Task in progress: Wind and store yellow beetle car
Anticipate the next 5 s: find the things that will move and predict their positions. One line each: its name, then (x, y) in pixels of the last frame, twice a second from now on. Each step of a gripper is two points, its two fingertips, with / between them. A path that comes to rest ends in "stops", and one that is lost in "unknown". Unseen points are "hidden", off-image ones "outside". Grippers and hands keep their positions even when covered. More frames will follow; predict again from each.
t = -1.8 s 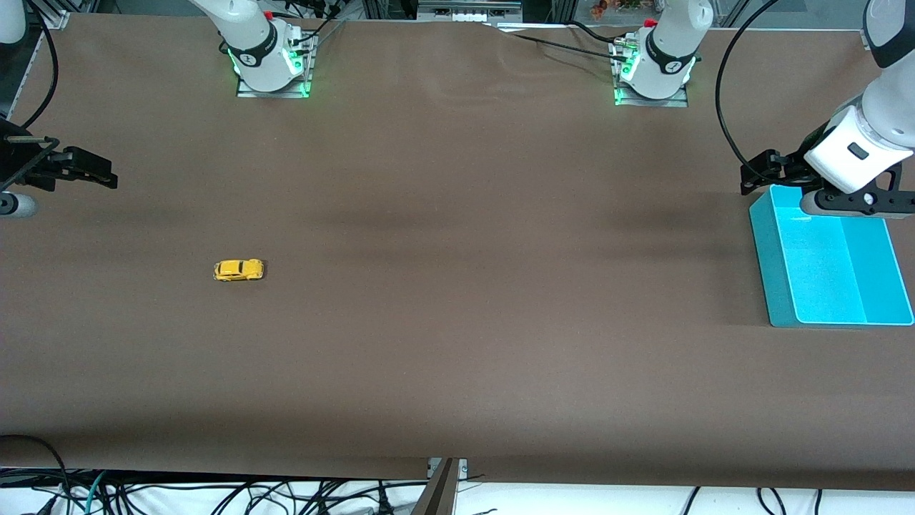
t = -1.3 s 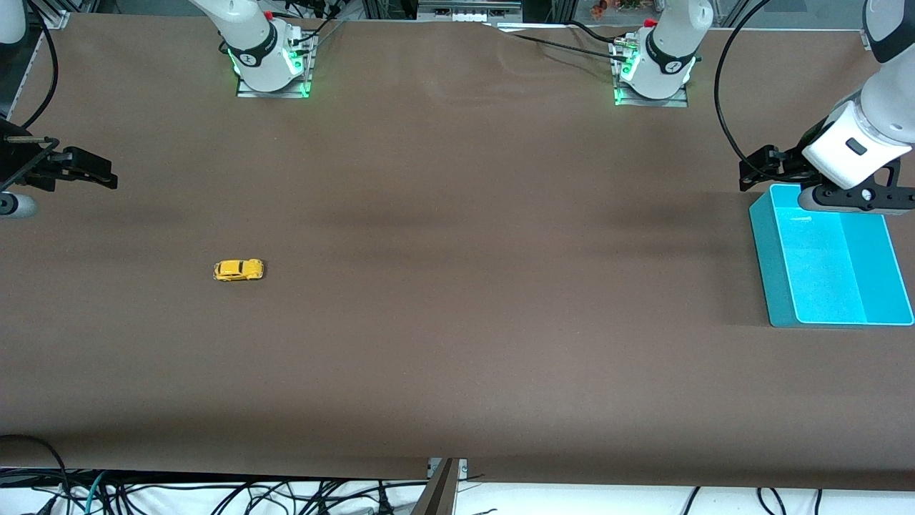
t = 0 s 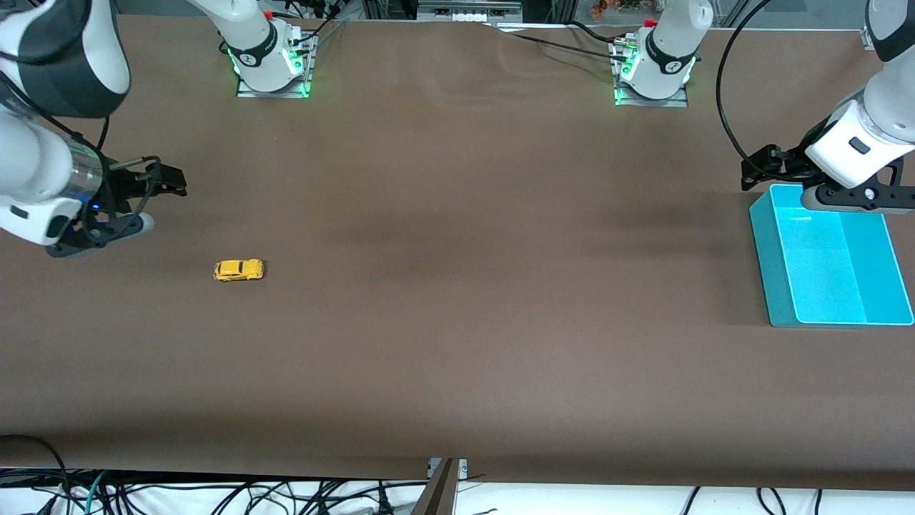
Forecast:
yellow beetle toy car: (239, 269) (239, 269) (239, 269) (239, 269) (239, 269) (237, 266) (204, 266) (154, 263) (278, 257) (409, 250) (541, 244)
robot's right gripper: (132, 209)/(181, 191) (177, 256)/(203, 218) (208, 287)/(219, 247) (224, 286)/(230, 249) (227, 282)/(232, 248) (230, 274)/(232, 259) (193, 272)/(195, 257) (140, 269)/(143, 254) (156, 279)/(159, 252) (143, 292)/(147, 256) (148, 298)/(163, 260)

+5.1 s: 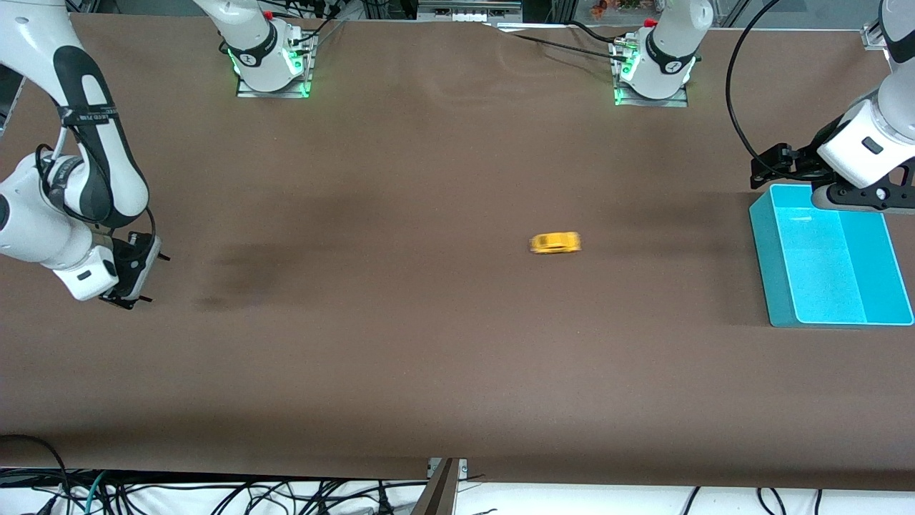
yellow beetle toy car: (555, 243) (648, 235) (726, 227) (726, 227) (726, 227) (726, 227) (726, 227) (726, 227) (726, 228) (721, 238) (753, 233)
robot's left gripper: (755, 182)/(811, 185) (755, 182)/(811, 185) (755, 182)/(811, 185) (756, 175)/(809, 194) (764, 190)/(798, 225) (753, 207)/(765, 245) (735, 214)/(743, 250) (729, 212)/(735, 247) (726, 215)/(730, 241) (716, 232)/(718, 249) (751, 225)/(752, 245)
robot's right gripper: (148, 298)/(165, 261) (148, 293)/(179, 262) (150, 272)/(189, 254) (133, 242)/(179, 233) (99, 227)/(150, 219) (55, 203)/(114, 196) (48, 172)/(105, 169) (65, 166)/(122, 165) (80, 171)/(136, 169) stops

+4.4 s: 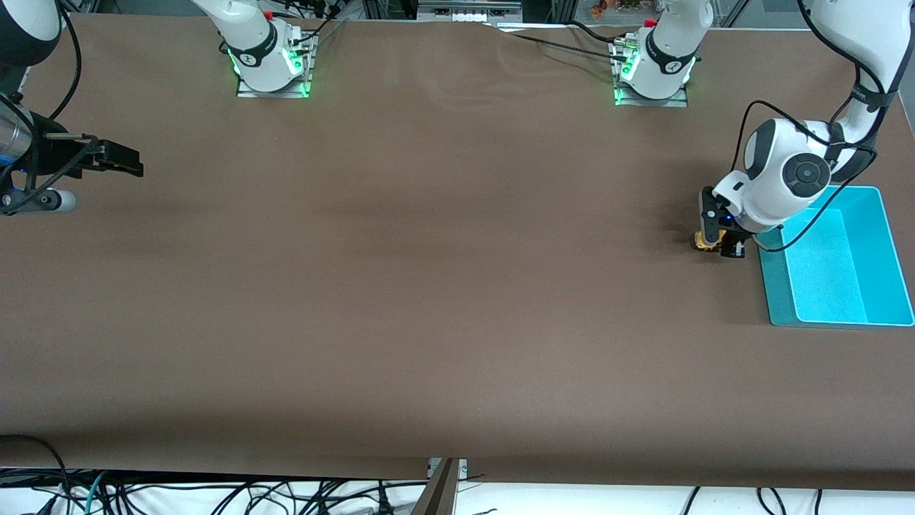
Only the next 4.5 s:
yellow beetle toy car: (718, 239) (747, 234) (809, 239) (810, 256) stops
robot's left gripper: (718, 231)/(720, 248) (742, 225)/(743, 245) (824, 228)/(826, 248) (807, 249)/(809, 267) (819, 240)/(825, 276) (820, 209)/(839, 251) (752, 185)/(796, 217) (736, 176)/(792, 190) (750, 193)/(808, 197) (750, 189)/(808, 192)

